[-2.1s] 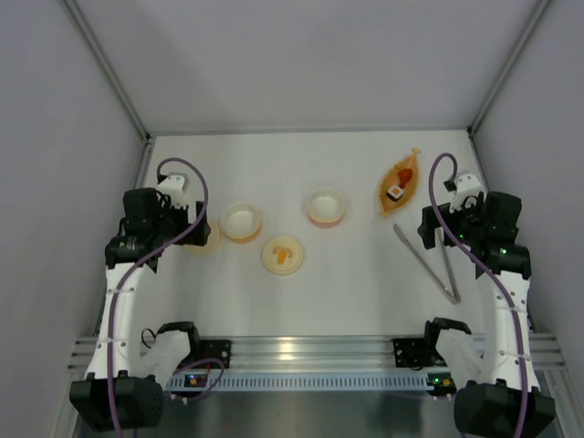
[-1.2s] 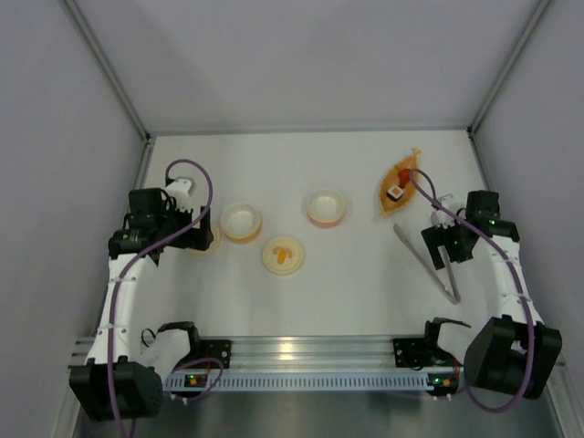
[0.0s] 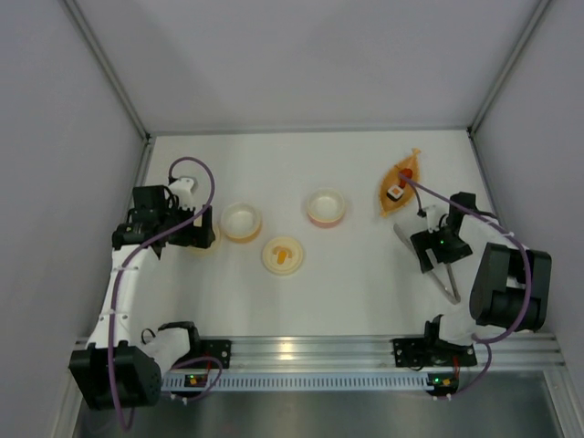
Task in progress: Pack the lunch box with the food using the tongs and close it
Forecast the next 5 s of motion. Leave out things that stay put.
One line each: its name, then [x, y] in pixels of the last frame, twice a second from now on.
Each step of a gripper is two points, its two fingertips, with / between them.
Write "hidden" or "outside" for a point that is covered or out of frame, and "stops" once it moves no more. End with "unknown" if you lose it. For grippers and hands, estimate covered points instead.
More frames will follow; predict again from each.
metal tongs: [434, 261] [439, 258] [448, 252] [456, 231] [453, 202] [435, 193] [432, 193] [429, 193] stops
robot's right gripper: [423, 270]/[449, 261] [429, 265]/[443, 260] [442, 258]/[456, 256] [450, 236]/[460, 235] [449, 204]/[459, 204] [427, 201]/[438, 200] [422, 198]/[433, 195] [423, 198]/[434, 193] [420, 200]/[431, 195] stops

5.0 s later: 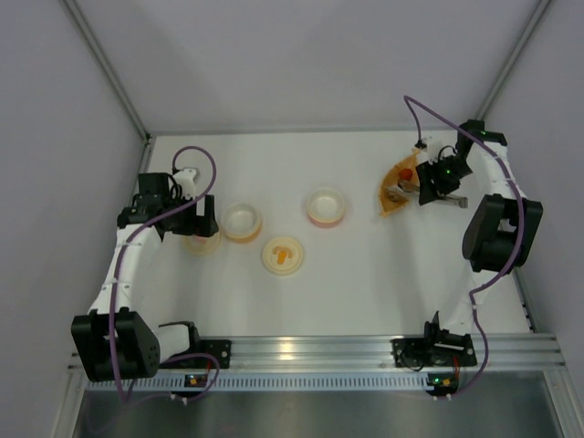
metal tongs: [425, 194] [425, 195] [425, 186] [392, 180] [314, 193] [272, 206] [271, 210] [271, 212] [279, 206] [346, 181] [408, 188]
sushi roll piece: [395, 193] [395, 192] [392, 182] [355, 175] [275, 194] [237, 209] [239, 214] [239, 216] stops
robot's left gripper: [188, 225]/[217, 228] [188, 224]/[217, 227] [187, 215]/[216, 217] [184, 215]/[212, 214] [174, 216]/[200, 209] [171, 219]/[197, 210] [172, 221]/[198, 212] [173, 220]/[198, 212] [173, 220]/[199, 212] [167, 216]/[195, 211] [165, 214]/[193, 209]
robot's right gripper: [420, 204]/[430, 199] [421, 203]/[428, 200] [423, 192]/[430, 189] [389, 183]/[396, 178] [305, 197]/[309, 190] [270, 214]/[274, 207] [270, 220]/[274, 213] [270, 222]/[275, 212] [269, 222]/[275, 211] [364, 172]/[374, 167] [406, 194]/[416, 194]

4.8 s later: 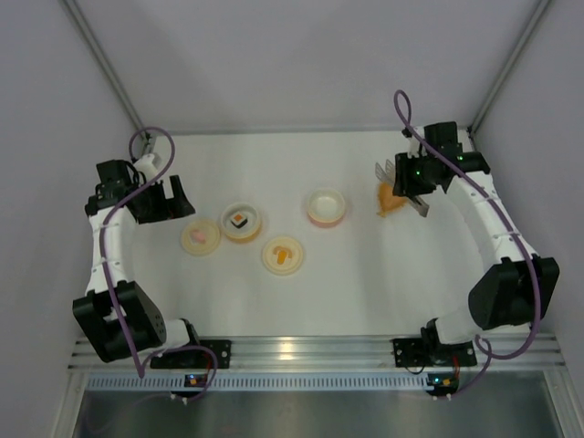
metal tongs: [402, 188] [421, 187] [416, 187] [411, 187] [409, 187] [408, 187] [409, 187] [412, 183] [412, 184] [403, 189] [386, 198]
red toy drumstick: hidden [404, 177] [404, 177] hidden hidden hidden [403, 172] [405, 166] [404, 160] [380, 161] [359, 175]
robot's right gripper: [395, 192]/[406, 191] [413, 195]/[424, 196] [407, 196]/[418, 198] [400, 195]/[412, 198] [398, 195]/[409, 198] [398, 194]/[406, 196] [399, 195]/[406, 197] [405, 188]/[412, 190] [408, 186]/[415, 187] [398, 193]/[405, 192] [358, 213]/[364, 210]

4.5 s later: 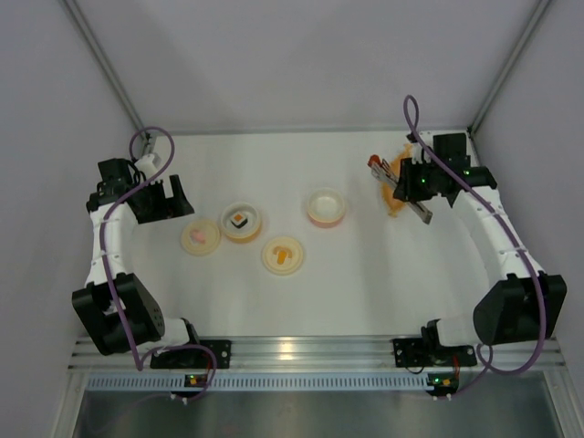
metal tongs: [401, 191] [384, 198] [368, 206] [354, 212] [354, 211] [356, 207] [388, 184] [457, 203] [449, 224] [442, 241] [438, 248]
red toy drumstick: [376, 162] [358, 176] [340, 189] [324, 200] [325, 199] [327, 207] stops
robot's left gripper: [165, 216]/[193, 210] [165, 216]/[193, 210] [166, 218]/[193, 212] [167, 220]/[194, 214] [167, 220]/[194, 214] [166, 219]/[194, 213] [166, 216]/[193, 211] [164, 212]/[192, 208] [164, 212]/[192, 209] [165, 216]/[193, 216] [166, 234]/[194, 237]
robot's right gripper: [394, 195]/[401, 194] [358, 214]/[364, 211] [353, 220]/[359, 217] [351, 219]/[356, 216] [350, 217]/[358, 213] [350, 217]/[358, 213] [385, 181]/[395, 179] [452, 212]/[463, 213] [441, 228]/[452, 228] [433, 247]/[451, 247] [427, 255]/[455, 254]

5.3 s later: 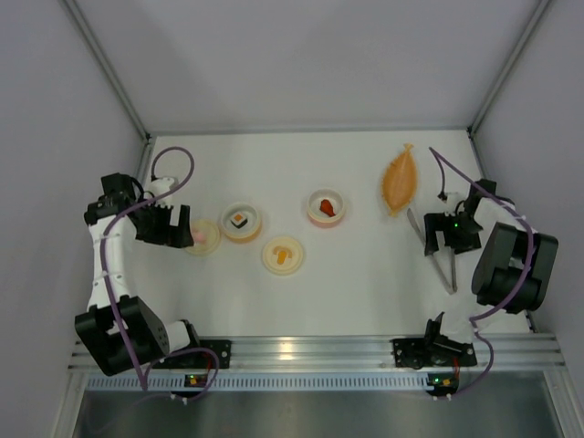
cream lid with pink handle: [200, 237] [200, 237] [200, 237] [200, 237] [200, 237] [194, 228] [275, 203] [310, 203] [320, 202] [324, 199] [329, 199]
robot's left gripper: [165, 238]/[193, 243] [167, 239]/[192, 231] [179, 238]/[200, 229] [195, 242]/[207, 237] [196, 240]/[202, 237] [192, 227]/[193, 227] [262, 183]/[263, 183] [310, 208]/[311, 209] [316, 200]/[317, 201] [322, 197]/[322, 197] [326, 198]/[326, 198]
robot's right gripper: [427, 253]/[455, 252] [432, 213]/[463, 212] [426, 210]/[457, 211] [426, 210]/[457, 211] [425, 212]/[456, 213] [424, 212]/[454, 214] [421, 220]/[450, 221] [423, 229]/[453, 229] stops

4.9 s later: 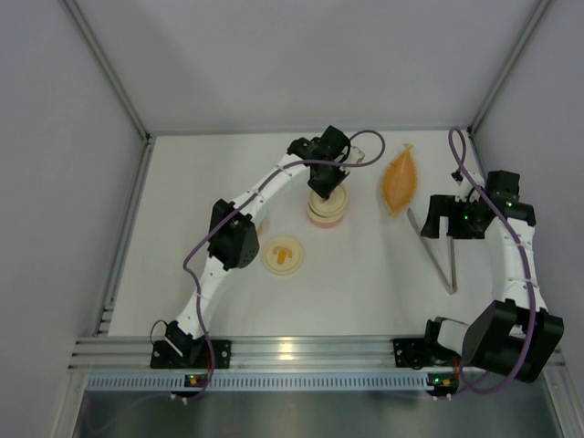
cream lid with pink handle: [328, 199] [329, 199] [325, 199] [320, 192] [323, 203] [326, 204] [325, 211] [321, 225] [315, 238] stops
pink round container: [326, 207] [326, 207] [325, 208] [325, 208] [325, 208] [326, 208] [325, 214] [321, 228] [315, 242] stops
robot's left gripper: [325, 198]/[326, 198] [327, 198]/[327, 198] [321, 196]/[321, 197] [316, 190]/[317, 191] [318, 202]/[318, 203] [323, 202]/[324, 203] [326, 204]/[327, 205] [317, 232]/[317, 232] [313, 234]/[314, 235] [312, 239]/[313, 239] [313, 239]/[314, 240]

